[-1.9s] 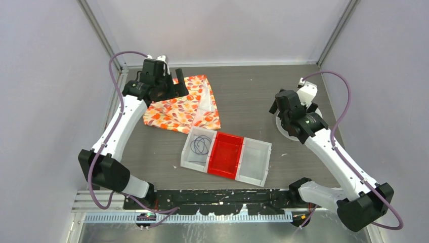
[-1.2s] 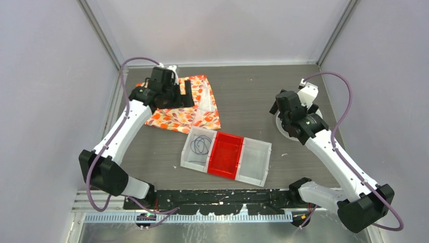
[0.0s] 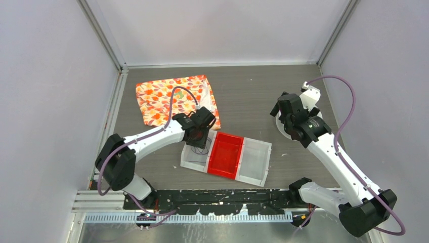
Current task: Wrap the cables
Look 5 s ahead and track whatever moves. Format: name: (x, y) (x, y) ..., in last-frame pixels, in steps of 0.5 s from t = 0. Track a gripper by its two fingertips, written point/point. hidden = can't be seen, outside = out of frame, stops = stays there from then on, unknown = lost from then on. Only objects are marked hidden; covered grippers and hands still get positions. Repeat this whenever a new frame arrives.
thin dark cable: (200, 146) (200, 146) (201, 131) (203, 115) (206, 137) (205, 141) (204, 138) (209, 135) (210, 134) (219, 136) (223, 135)
robot's left gripper: (196, 145)/(202, 147) (198, 147)/(200, 148) (197, 130)/(198, 131) (196, 105)/(196, 106) (202, 128)/(202, 128) (202, 128)/(203, 128) (203, 127)/(203, 127) (203, 126)/(204, 126) (204, 125)/(205, 125) (186, 117)/(204, 121) (200, 137)/(213, 141)
robot's right gripper: (279, 110)/(299, 120) (279, 110)/(299, 121) (279, 111)/(299, 121) (240, 102)/(256, 105) (217, 118)/(227, 118) (216, 126)/(218, 126) (215, 128)/(219, 128) (223, 125)/(232, 126) (213, 137)/(218, 137) (220, 132)/(220, 132) (221, 130)/(221, 130)

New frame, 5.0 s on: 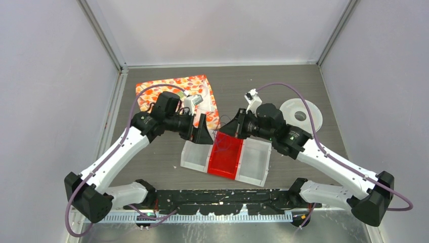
thin dark cable: (223, 134) (224, 134) (223, 132) (234, 126) (244, 121) (240, 117) (236, 126) (243, 130) (236, 132) (233, 132) (225, 136)
robot's left gripper: (201, 137)/(213, 142) (207, 133)/(216, 135) (213, 133)/(214, 133) (199, 131)/(200, 131) (167, 110)/(168, 110) (171, 117)/(172, 117) (182, 120)/(189, 120) (201, 100)/(212, 105) (240, 116)/(248, 127) (254, 115)/(260, 124) (250, 119)/(251, 120)
robot's right gripper: (221, 130)/(221, 130) (220, 129)/(220, 129) (219, 127)/(219, 127) (255, 110)/(255, 110) (305, 109)/(305, 109) (308, 102)/(308, 102) (275, 100)/(275, 100) (271, 102)/(271, 102) (263, 108)/(263, 108) (259, 110)/(259, 110) (259, 103)/(272, 115)

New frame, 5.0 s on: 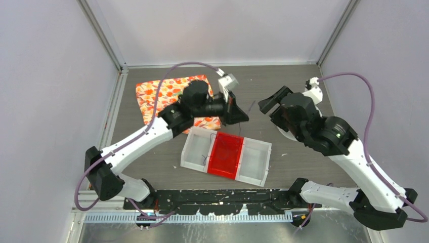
thin dark cable: (225, 136) (215, 130) (214, 131) (216, 131) (223, 132) (223, 134) (221, 136) (220, 135) (213, 133) (207, 131) (207, 133)
robot's left gripper: (248, 117)/(248, 117) (235, 109)/(235, 109) (236, 107)/(236, 107) (236, 106)/(236, 106) (231, 103)/(234, 105) (228, 101)/(234, 109) (242, 102)/(246, 107) (245, 104)/(245, 104) (225, 95)/(226, 95) (215, 96)/(216, 96) (216, 101)/(217, 101)
robot's right gripper: (261, 103)/(275, 114) (244, 107)/(259, 107) (228, 103)/(240, 102) (234, 100)/(235, 100) (253, 98)/(253, 98) (250, 112)/(250, 112) (250, 114)/(250, 114) (248, 114)/(260, 112) (287, 111)/(306, 111) (277, 120)/(295, 117) (281, 120)/(294, 114)

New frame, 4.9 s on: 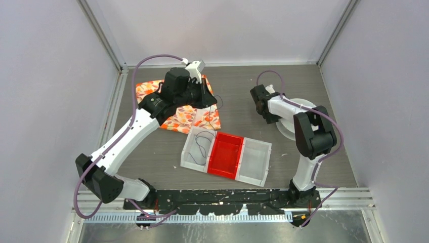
thin dark cable: (207, 133) (208, 133) (209, 130) (212, 130) (212, 130) (214, 131) stops
white plastic spool: (300, 119) (304, 117) (268, 103) (245, 111) (244, 112) (244, 115) stops
robot's left gripper: (216, 101)/(216, 101) (217, 100)/(218, 101) (222, 93)/(223, 93) (231, 94)/(231, 94) (231, 96)/(232, 96) (234, 98)/(234, 98) (238, 98)/(238, 98) (239, 101)/(240, 101) (243, 102)/(243, 102) stops
robot's right gripper: (279, 120)/(293, 114) (297, 112)/(297, 112) (278, 96)/(278, 96) (255, 107)/(256, 107) (249, 106)/(256, 108) (247, 101)/(258, 105) (251, 100)/(265, 105) (248, 106)/(263, 111) (247, 106)/(262, 112) (249, 111)/(259, 114) (250, 112)/(258, 115)

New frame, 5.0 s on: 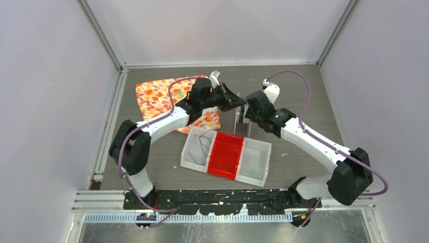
thin dark cable: (217, 132) (217, 132) (217, 132) (221, 126) (225, 124) (229, 124) (227, 123) (226, 109) (227, 75) (239, 76) (247, 85)
white plastic spool: (243, 115) (245, 115) (247, 115) (256, 90) (257, 87) (261, 91) (260, 91) (258, 98) (253, 114) (267, 99) (290, 57)
robot's left gripper: (245, 103)/(246, 102) (245, 103)/(246, 103) (246, 103)/(246, 103) (226, 75)/(228, 68) (203, 91)/(207, 89) (200, 137)/(210, 141) (208, 128)/(218, 132) (216, 106)/(216, 106) (214, 28)/(215, 29) (223, 57)/(223, 57) (232, 91)/(232, 91)
robot's right gripper: (250, 112)/(258, 115) (254, 114)/(256, 114) (256, 115)/(257, 115) (267, 89)/(267, 89) (271, 83)/(271, 83) (275, 88)/(275, 88) (274, 88)/(274, 88) (275, 94)/(276, 94) (264, 110)/(264, 110) (290, 98)/(290, 98) (310, 62)/(310, 63)

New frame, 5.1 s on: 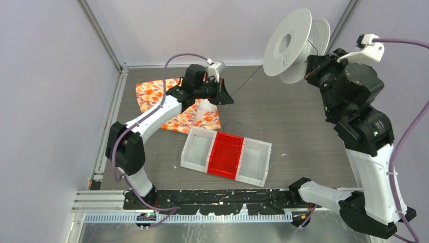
thin dark cable: (249, 87) (252, 100) (246, 103) (252, 104) (256, 102) (258, 102) (265, 101) (267, 94) (268, 85) (269, 77) (259, 89)
white plastic spool: (296, 46) (291, 51) (275, 81) (263, 105) (261, 117) (268, 104) (272, 84) (273, 72) (273, 64) (273, 56) (275, 54)
robot's left gripper: (233, 101)/(234, 102) (238, 115)/(239, 116) (243, 94)/(244, 94) (255, 75)/(255, 75) (255, 73)/(255, 74) (249, 80)/(252, 83) (226, 73)/(235, 75) (224, 90)/(232, 93) (228, 104)/(236, 114) (235, 110)/(243, 124) (239, 112)/(246, 127)
robot's right gripper: (312, 57)/(312, 57) (305, 53)/(305, 53) (282, 84)/(283, 84) (276, 98)/(276, 98) (277, 110)/(277, 110) (289, 101)/(289, 101) (294, 84)/(294, 84) (292, 73)/(292, 73) (296, 63)/(296, 63) stops

